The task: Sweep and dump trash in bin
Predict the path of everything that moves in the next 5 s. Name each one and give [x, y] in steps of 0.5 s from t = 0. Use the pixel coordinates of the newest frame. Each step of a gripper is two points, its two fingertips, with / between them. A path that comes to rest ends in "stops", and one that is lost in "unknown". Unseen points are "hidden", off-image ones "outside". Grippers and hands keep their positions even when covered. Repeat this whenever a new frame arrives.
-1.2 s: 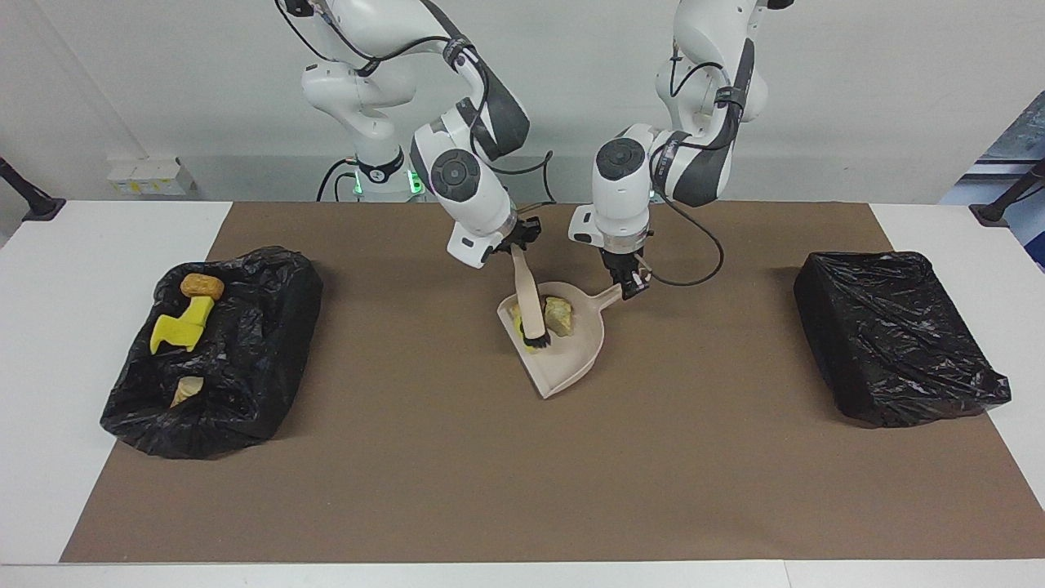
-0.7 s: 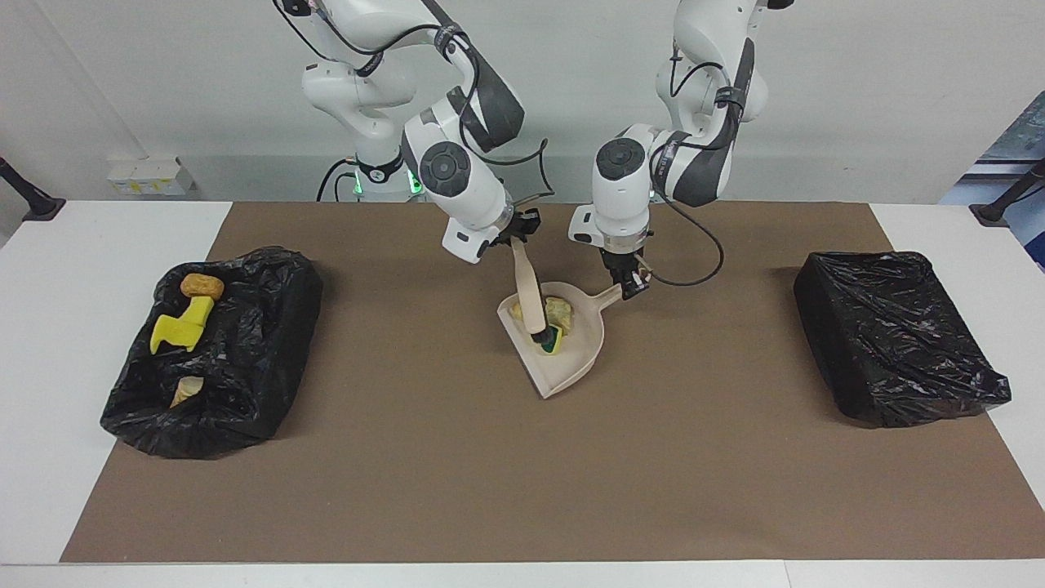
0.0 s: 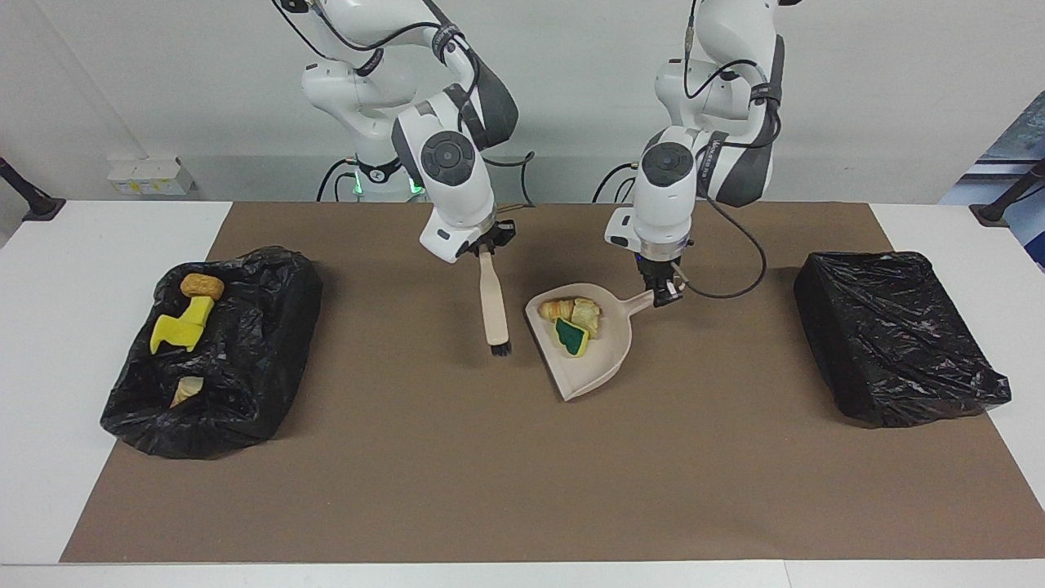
beige hand brush: [491, 299] [543, 269] [567, 258] [569, 254] [564, 251] stops
beige dustpan: [585, 338] [789, 307] [894, 300] [942, 295] [976, 292] [1005, 289] [934, 307] [887, 320] [803, 345] [667, 387] [596, 397]
yellow and green sponge: [572, 336] [769, 305] [871, 300] [908, 309] [921, 326] [936, 340] hidden [929, 351] stops
golden bread roll: [557, 309] [745, 280] [837, 277] [872, 279] [887, 284] [900, 287] hidden hidden hidden [900, 287] [900, 287]
pale bread piece: [586, 315] [782, 286] [881, 280] [915, 284] [923, 294] [930, 303] hidden hidden hidden [927, 307] [927, 307]
robot's left gripper: [769, 278]/[777, 290] [896, 257]/[910, 268] [1005, 234]/[1023, 244] outside outside outside [995, 224]/[1015, 234] [863, 265]/[882, 272] [705, 297]/[722, 299] [606, 324]/[621, 324] [570, 317]/[585, 318]
robot's right gripper: [502, 240]/[513, 239] [542, 225]/[553, 224] [561, 221]/[571, 221] [555, 224]/[571, 224] [531, 228]/[571, 230] [448, 225]/[497, 225] [343, 235]/[398, 236] [278, 239]/[335, 240] [261, 230]/[320, 231] stops

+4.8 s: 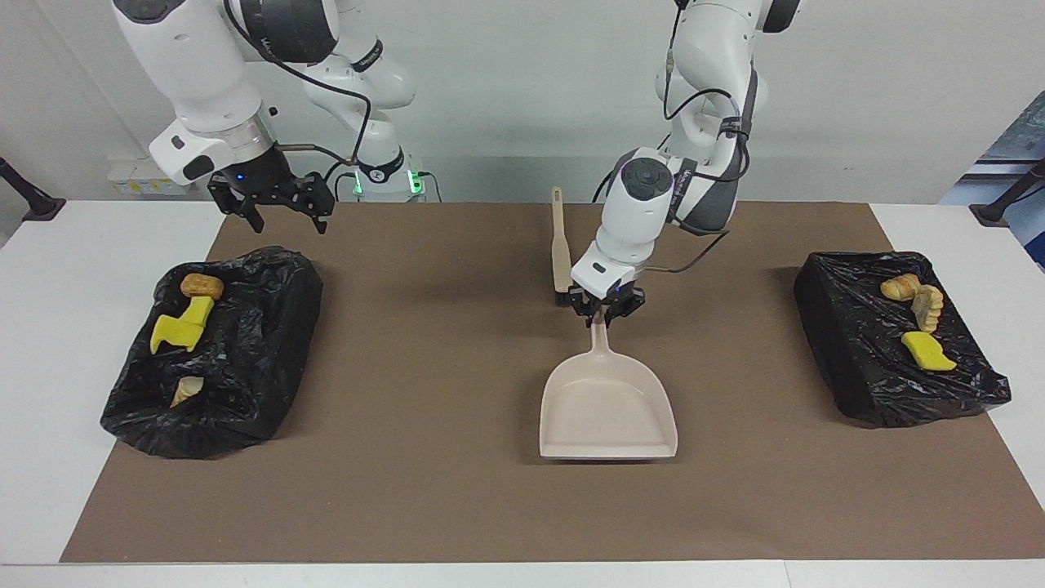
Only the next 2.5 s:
beige dustpan: [607, 400] [577, 390] [565, 389] stops
robot's left gripper: [579, 321]/[594, 322] [561, 315]/[576, 316] [550, 317]/[593, 318] [606, 304]/[653, 307] [716, 254]/[770, 263] [784, 207]/[846, 212]

